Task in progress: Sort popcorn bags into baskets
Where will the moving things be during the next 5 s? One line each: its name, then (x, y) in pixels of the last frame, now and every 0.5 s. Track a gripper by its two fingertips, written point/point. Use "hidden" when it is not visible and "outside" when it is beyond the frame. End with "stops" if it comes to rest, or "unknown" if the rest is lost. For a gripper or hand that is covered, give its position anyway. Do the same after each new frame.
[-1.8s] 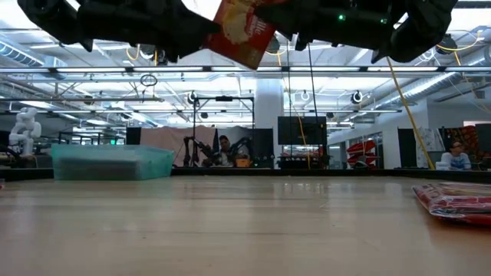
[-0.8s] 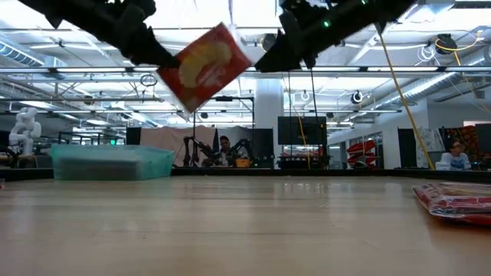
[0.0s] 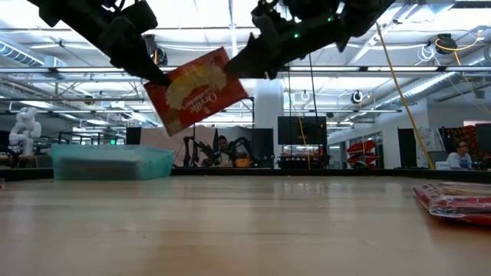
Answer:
red popcorn bag: (196, 90) (199, 83) (211, 67) (207, 53) (158, 71) (106, 95) (99, 111) (102, 117) (107, 132) (112, 133) (104, 123)
robot's left gripper: (170, 83)/(169, 83) (174, 82)/(173, 80) (168, 72)/(168, 67) (182, 48)/(181, 45) (153, 52)/(152, 52) (87, 84)/(88, 83) (85, 99)/(86, 99) (90, 103)/(91, 102) (86, 121)/(90, 121) (85, 132)/(86, 133) (86, 111)/(85, 111)
robot's right gripper: (226, 69)/(229, 75) (216, 89)/(217, 90) (233, 69)/(234, 70) (225, 57)/(225, 58) (227, 77)/(228, 81) (232, 94)/(233, 97) stops

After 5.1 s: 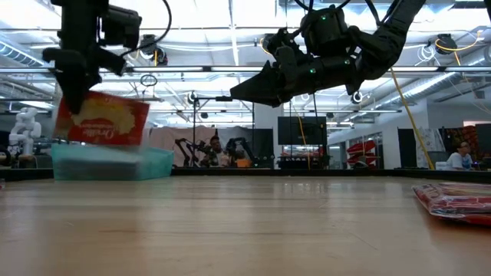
red popcorn bag: (101, 121) (103, 132) (111, 135) (108, 136) (104, 130) (106, 140) hidden hidden hidden hidden hidden
robot's left gripper: (78, 113)/(78, 113) (86, 126)/(82, 127) (94, 128)/(91, 128) (96, 127)/(93, 128) (98, 127)/(97, 127) (96, 123)/(90, 122) (124, 120)/(122, 123) (110, 153)/(110, 154) (120, 142)/(120, 143) (164, 94)/(164, 94) (206, 63)/(206, 62)
robot's right gripper: (231, 93)/(232, 96) (231, 91)/(232, 94) (232, 91)/(232, 94) (232, 91)/(232, 94) (232, 91)/(232, 94) (231, 90)/(232, 93) (231, 90)/(232, 93) (231, 89)/(231, 92) (231, 87)/(232, 92) (301, 109)/(300, 119) (432, 126)/(418, 144)

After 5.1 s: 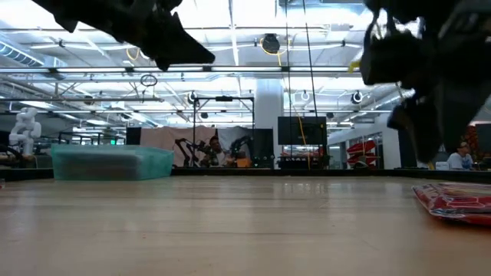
red popcorn bag: (459, 202) (459, 202) (455, 202) (381, 181) (353, 165) (335, 151) (305, 141) (266, 135) (227, 129) (236, 127) (244, 126)
robot's left gripper: (212, 60)/(213, 59) (223, 72)/(223, 71) (224, 75)/(224, 74) (225, 75)/(225, 74) (247, 102)/(250, 97) (280, 141)/(293, 121) (289, 132)/(290, 132) (245, 91)/(245, 91) (213, 109)/(213, 109) (214, 110)/(214, 108) (198, 114)/(201, 110)
robot's right gripper: (442, 134)/(423, 154) (447, 176)/(427, 194) (424, 199)/(419, 201) (329, 160)/(329, 160) (304, 126)/(304, 126) (297, 104)/(297, 104) (297, 90)/(297, 90) (295, 46)/(296, 56) (251, 84)/(253, 91) (246, 108)/(246, 108) (264, 114)/(264, 114)

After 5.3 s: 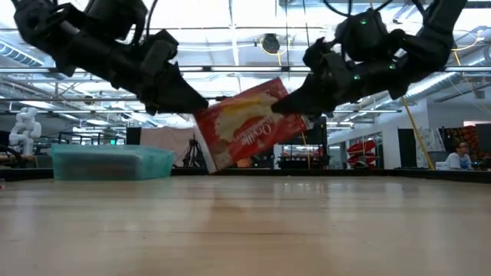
red popcorn bag: (249, 125) (243, 91) (210, 74) (156, 91) (137, 120) (136, 136) (138, 140) hidden hidden hidden hidden
robot's left gripper: (204, 113)/(207, 107) (214, 88)/(216, 83) (195, 65)/(195, 64) (137, 79)/(138, 79) (126, 105)/(127, 104) (124, 125)/(128, 123) (124, 123)/(131, 126) (124, 125)/(134, 127) (109, 143)/(114, 144) (124, 149)/(129, 152) (139, 129)/(143, 131)
robot's right gripper: (271, 109)/(271, 109) (267, 81)/(267, 81) (266, 78)/(267, 83) (267, 91)/(270, 96) (269, 97)/(270, 103) stops

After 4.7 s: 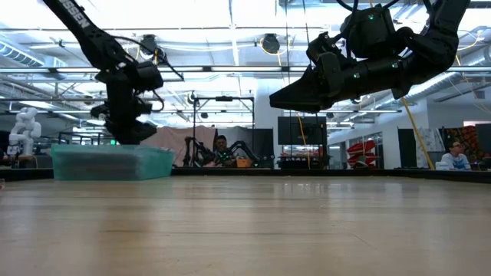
red popcorn bag: (2, 184) (2, 184) (2, 184) (2, 184) (2, 184) (31, 172) (78, 154) (159, 127) (166, 124) (166, 124) (178, 114)
robot's left gripper: (124, 147)/(129, 149) (149, 123)/(152, 122) (93, 98)/(90, 92) outside outside outside (138, 107)/(138, 107) (171, 76)/(171, 76) (170, 72)/(170, 72) (170, 70)/(170, 70) (170, 69)/(170, 68)
robot's right gripper: (270, 100)/(271, 105) (271, 105)/(272, 111) (275, 105)/(275, 115) (280, 98)/(276, 109) (276, 101)/(274, 109) (273, 93)/(272, 102) (267, 76)/(271, 91) (258, 85)/(267, 94) (239, 88)/(241, 94) (198, 140)/(198, 139) (208, 141)/(208, 141)

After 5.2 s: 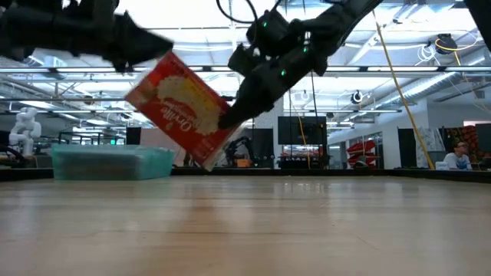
red popcorn bag: (184, 110) (195, 120) (207, 134) (190, 123) (129, 90) (105, 95) (108, 115) (106, 133) (100, 159) stops
robot's left gripper: (171, 54)/(172, 49) (190, 63)/(193, 56) (202, 108)/(203, 105) (188, 105)/(188, 104) (124, 67)/(124, 66) (102, 77)/(103, 76) (109, 97)/(109, 96) (104, 115)/(105, 114) (96, 117)/(100, 119) (116, 104)/(120, 103) (138, 76)/(138, 76)
robot's right gripper: (220, 128)/(220, 128) (244, 137)/(244, 137) (251, 142)/(251, 142) (248, 133)/(248, 134) (257, 122)/(256, 121) (255, 121)/(255, 121) (254, 119)/(254, 119) (255, 121)/(255, 121) (255, 121)/(255, 121) (256, 120)/(256, 121) (259, 75)/(259, 76)

